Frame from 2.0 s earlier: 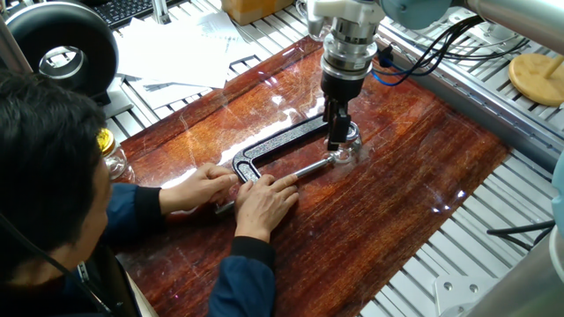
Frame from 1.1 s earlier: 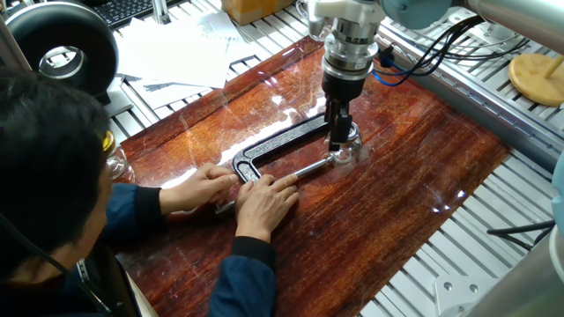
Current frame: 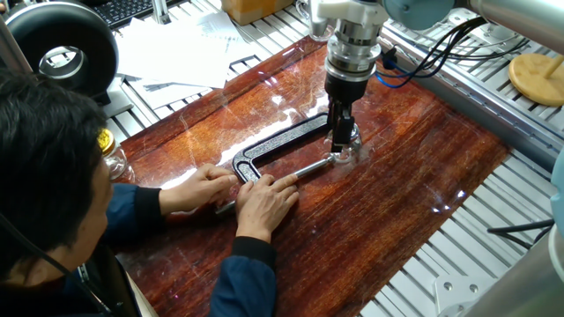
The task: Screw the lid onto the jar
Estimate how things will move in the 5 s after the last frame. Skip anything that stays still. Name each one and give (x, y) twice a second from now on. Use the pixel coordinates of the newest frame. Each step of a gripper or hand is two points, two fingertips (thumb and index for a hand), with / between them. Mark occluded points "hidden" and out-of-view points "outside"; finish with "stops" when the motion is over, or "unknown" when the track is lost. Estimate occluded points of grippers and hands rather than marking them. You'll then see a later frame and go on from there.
hand on the right: (250, 183)/(269, 176) (250, 183)/(269, 176) (250, 183)/(269, 176) (250, 183)/(269, 176) (250, 183)/(269, 176) (250, 183)/(269, 176) (251, 183)/(269, 176) (252, 182)/(270, 175) (311, 138)/(331, 130) (309, 139)/(328, 131) (256, 181)/(271, 169)
gripper: (334, 151)/(331, 126) (337, 151)/(334, 126) (340, 151)/(336, 127) (341, 149)/(336, 125) (344, 147)/(339, 124) (348, 147)/(343, 124) (348, 147)/(344, 125) (347, 146)/(344, 127) (346, 144)/(343, 127) stops

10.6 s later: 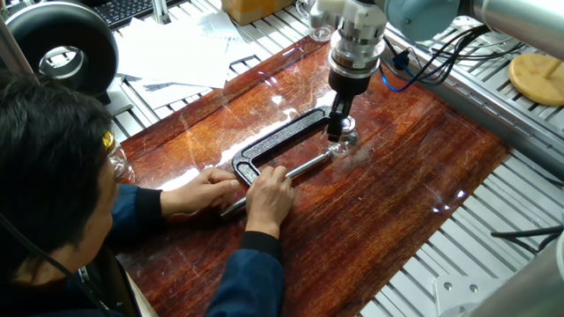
gripper: (332, 139)/(341, 115) (337, 140)/(337, 116) (342, 138)/(332, 112) (350, 140)/(336, 116) (349, 134)/(343, 124) (347, 134)/(344, 128) (344, 133)/(344, 126) (339, 133)/(345, 115) (337, 130)/(345, 108) (333, 133)/(341, 110) (342, 134)/(343, 116)

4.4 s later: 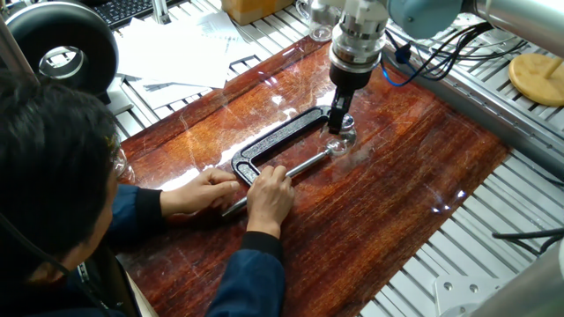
hand on the right: (256, 180)/(269, 167) (256, 180)/(269, 167) (256, 180)/(269, 167) (256, 180)/(269, 167) (264, 170)/(282, 154) (279, 153)/(305, 131) (324, 124)/(341, 117) (319, 126)/(336, 117) (294, 150)/(317, 136) (265, 174)/(283, 162) (254, 183)/(270, 173)
gripper: (332, 132)/(341, 110) (341, 135)/(342, 115) (339, 143)/(341, 127) (340, 145)/(342, 128) (344, 134)/(343, 113) (346, 135)/(330, 114) (347, 134)/(322, 115) (346, 135)/(319, 117) (345, 133)/(318, 116) (348, 131)/(320, 114) (351, 133)/(324, 117)

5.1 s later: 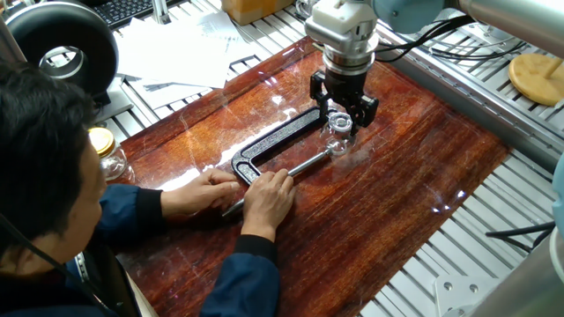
gripper: (352, 133)/(324, 117) (354, 136)/(328, 120) (356, 136)/(332, 121) (354, 136)/(333, 122) (351, 136)/(334, 124) (349, 138)/(336, 125) (348, 139)/(338, 125) (345, 140)/(339, 126) (348, 129)/(347, 117) (340, 130)/(344, 113) (330, 129)/(341, 103)

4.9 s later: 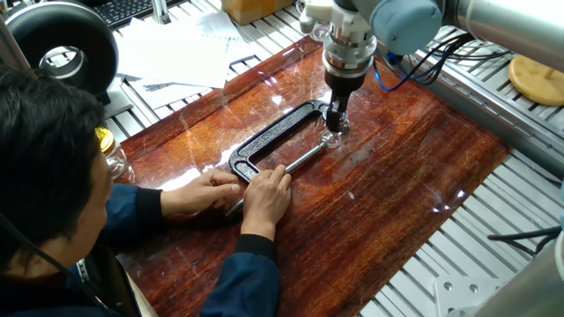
gripper: (333, 130)/(342, 106) (326, 127)/(338, 99) (326, 125)/(323, 98) (341, 124)/(317, 101) (351, 128)/(322, 109) (351, 128)/(325, 113) (348, 128)/(329, 116) (344, 126)/(334, 118) (343, 127)/(337, 120) (343, 129)/(339, 119) (340, 124)/(341, 112)

